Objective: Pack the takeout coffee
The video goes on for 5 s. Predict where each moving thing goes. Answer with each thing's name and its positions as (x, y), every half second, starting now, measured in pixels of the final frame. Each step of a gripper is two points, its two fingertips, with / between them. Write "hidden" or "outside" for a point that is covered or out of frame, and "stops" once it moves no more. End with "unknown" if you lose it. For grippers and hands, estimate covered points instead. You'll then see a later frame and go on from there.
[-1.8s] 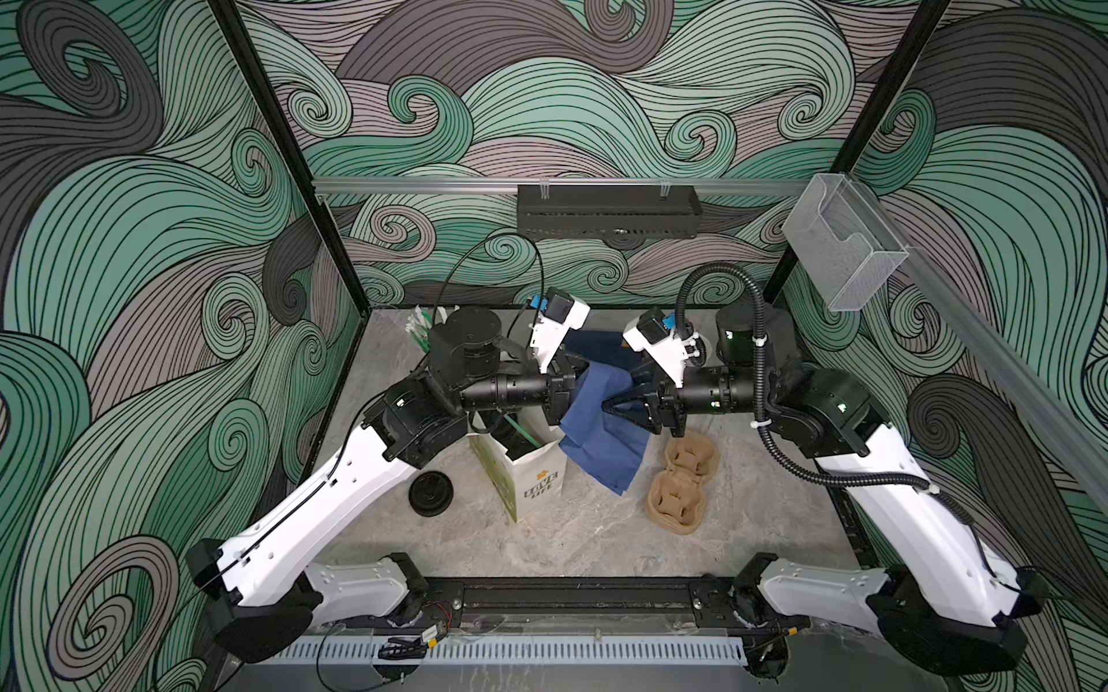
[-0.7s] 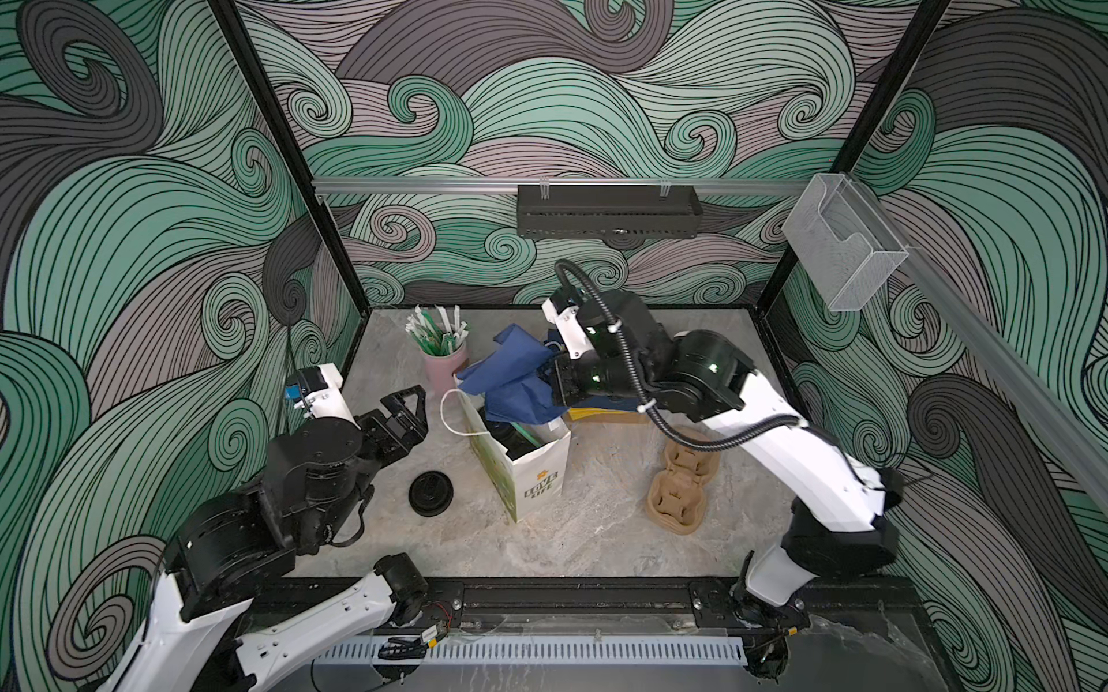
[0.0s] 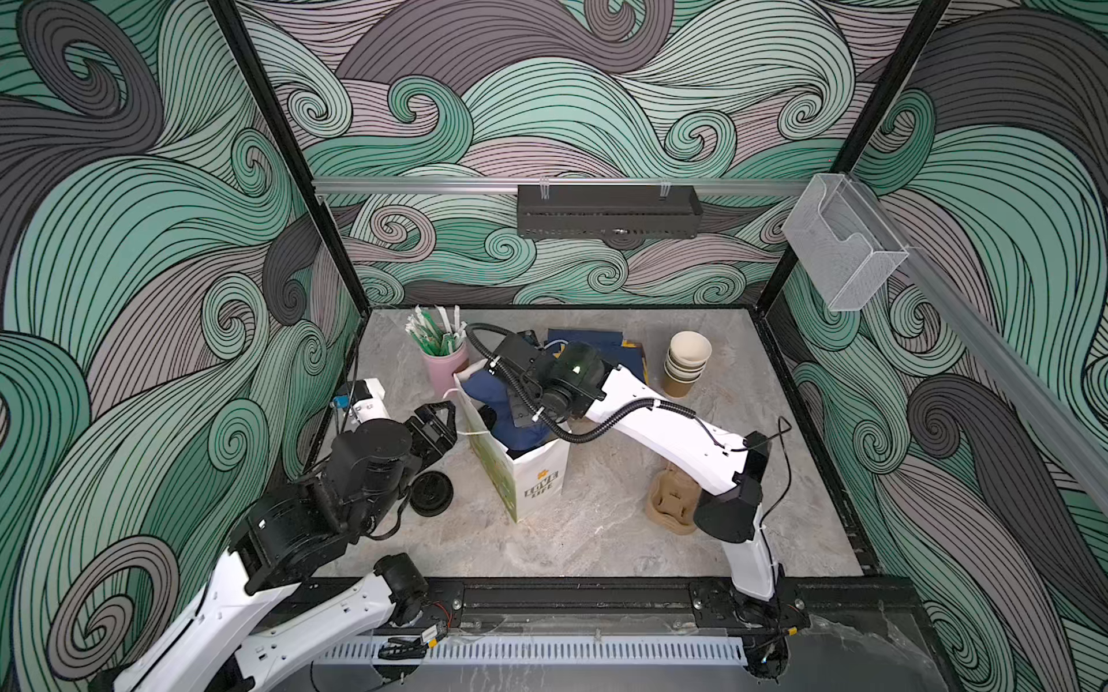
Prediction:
blue napkin: (604, 375) (604, 375) (604, 375) (604, 375) (604, 375) (604, 375) (604, 375) (604, 375) (605, 373) (604, 370) (624, 365)
robot's left gripper: (424, 426)/(454, 405) (432, 425)/(459, 406) (430, 416)/(459, 398) (426, 401)/(458, 384) (421, 401)/(454, 384) (422, 401)/(453, 385) (422, 401)/(453, 385) (422, 401)/(453, 385) (422, 401)/(452, 385) (424, 394)/(456, 381) (499, 338)/(538, 349)
robot's right gripper: (532, 405)/(532, 404) (505, 426)/(524, 420) (505, 393)/(529, 386) (616, 376)/(638, 373) (572, 394)/(593, 392) (562, 397)/(580, 394) (568, 402)/(584, 396) (569, 407)/(581, 403) (577, 400)/(577, 400) (589, 385)/(589, 385) (632, 348)/(632, 348)

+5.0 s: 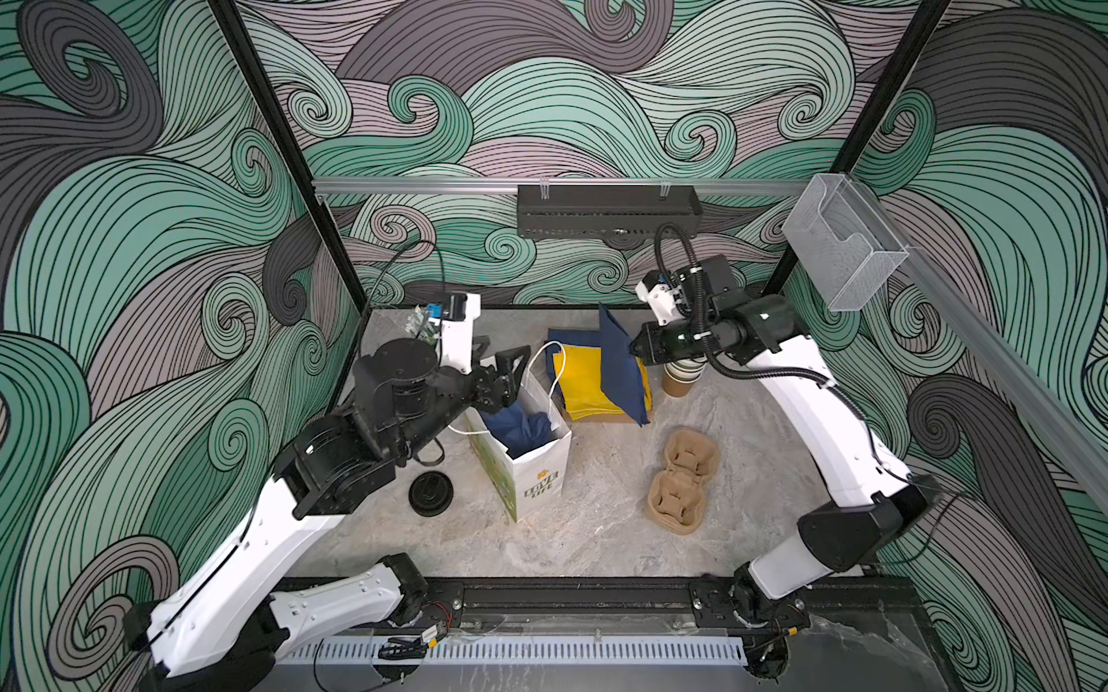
blue napkin: (621, 365) (656, 358) (658, 350) (650, 339) (640, 327) (650, 346) (658, 368) (657, 377) (656, 375) (604, 378) (511, 385)
robot's left gripper: (491, 342)/(529, 350) (595, 347)/(635, 377) (648, 349)/(682, 375) (657, 337)/(694, 358) (635, 332)/(663, 340) (653, 331)/(654, 332) (672, 344)/(673, 345) (681, 360)/(681, 361) (678, 348)/(682, 356) (474, 310)/(505, 308) (417, 400)/(452, 381)
robot's right gripper: (627, 351)/(628, 351) (667, 336)/(667, 336) (668, 318)/(668, 318) (659, 306)/(659, 306) (652, 301)/(653, 301) (656, 292)/(673, 299) (713, 397)/(751, 369) (658, 407)/(679, 382) (664, 385)/(665, 383) (625, 377)/(625, 377) (525, 386)/(525, 386)

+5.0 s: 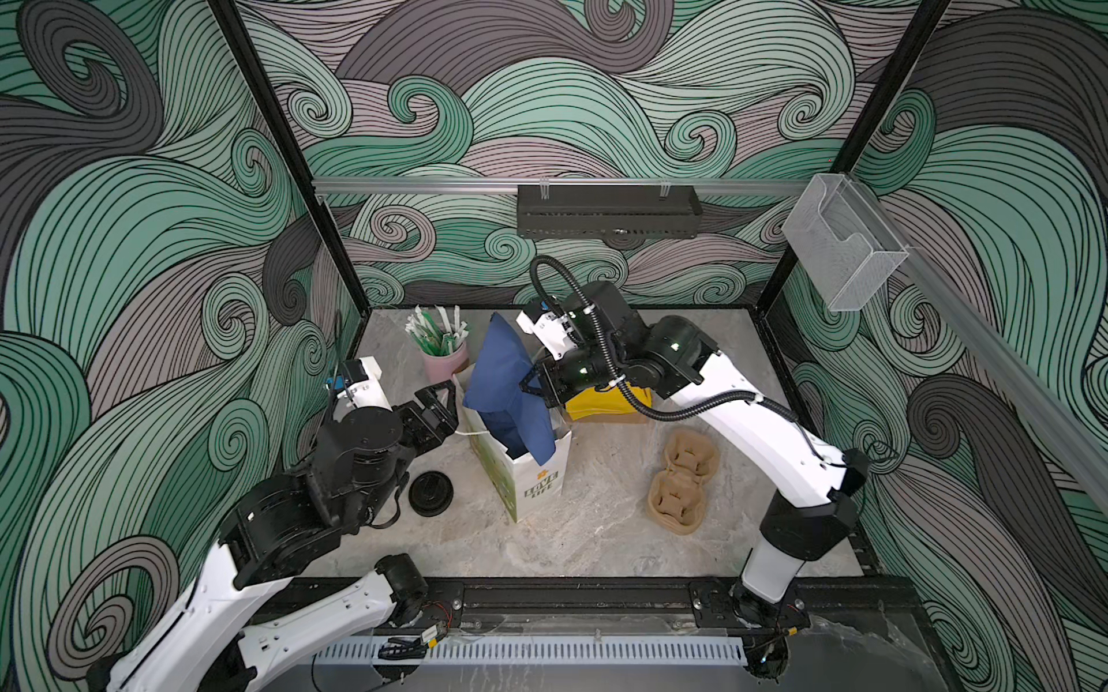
blue napkin: (509, 386) (507, 403) stops
robot's left gripper: (419, 402)/(455, 383) (440, 424)/(466, 406) (436, 423)/(459, 407) (432, 423)/(455, 407) (430, 421)/(453, 406) (422, 411)/(447, 395) (416, 385)/(446, 369) (379, 342)/(414, 324) (326, 412)/(358, 387) (368, 427)/(402, 411) (393, 414)/(427, 405)
robot's right gripper: (523, 387)/(523, 387) (519, 405)/(519, 405) (520, 420)/(520, 420) (504, 411)/(523, 400) (497, 398)/(508, 391) (491, 416)/(500, 410) (540, 368)/(566, 352) (724, 401)/(764, 406) (736, 423)/(772, 436) (697, 399)/(731, 403) (690, 396)/(730, 399)

